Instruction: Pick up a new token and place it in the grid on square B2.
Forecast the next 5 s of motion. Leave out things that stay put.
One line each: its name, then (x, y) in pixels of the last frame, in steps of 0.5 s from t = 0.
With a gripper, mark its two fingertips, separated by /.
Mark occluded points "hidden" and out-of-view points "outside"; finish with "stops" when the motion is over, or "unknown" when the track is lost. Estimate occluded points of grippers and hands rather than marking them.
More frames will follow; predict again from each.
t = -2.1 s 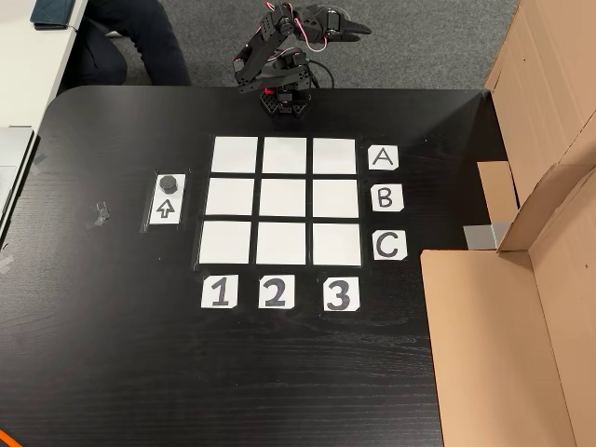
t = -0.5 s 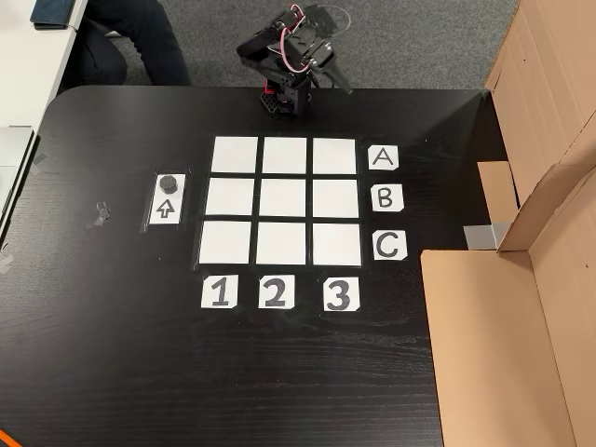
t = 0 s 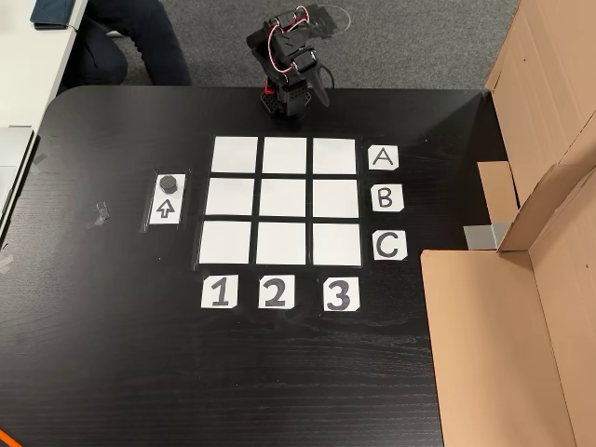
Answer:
gripper: (328, 107)/(328, 107) (296, 115)/(296, 115) (259, 118)/(257, 118) (220, 126)/(213, 127) (199, 149)/(185, 153) (191, 167)/(174, 174) (183, 171)/(165, 178) (179, 174)/(161, 182) (177, 178)/(159, 186) (175, 181)/(158, 189) (175, 183)/(158, 191)

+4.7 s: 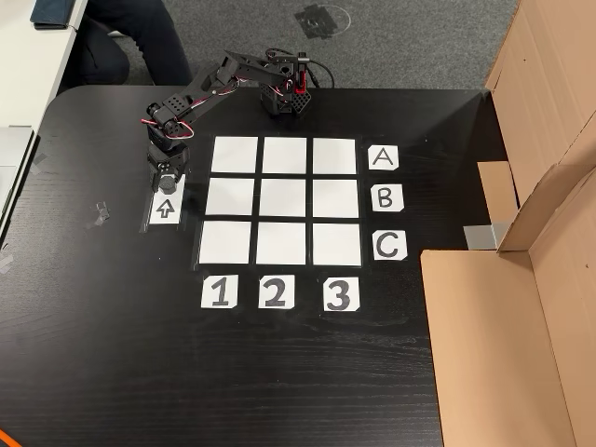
dark grey token: (169, 184) (169, 184) (167, 183) (190, 171) (219, 157) (246, 149) (267, 164) (277, 178) (280, 189) stops
gripper: (175, 183)/(157, 190) (175, 184)/(160, 190) (174, 184)/(162, 189) (162, 168)/(149, 172) (193, 158)/(181, 161) (255, 151)/(249, 157) (278, 163)/(274, 171) (280, 177)/(277, 187) (283, 186)/(281, 197) (283, 188)/(281, 199) (283, 187)/(280, 203)

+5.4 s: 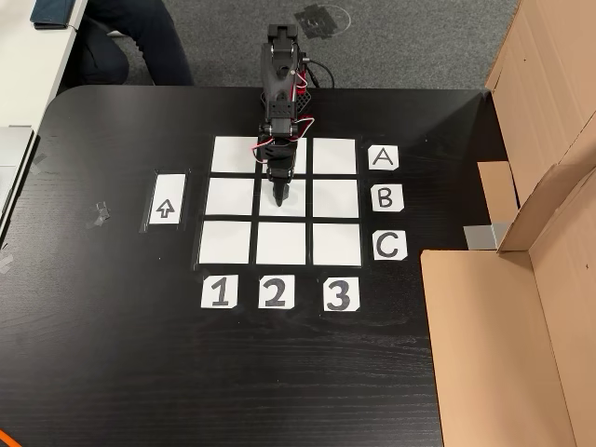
gripper: (285, 184)/(280, 205) (290, 178)/(288, 200) (307, 160)/(308, 173) (328, 107)/(327, 100) (325, 64)/(323, 58) (332, 71)/(332, 70) (341, 90)/(341, 90) (347, 91)/(347, 91) stops

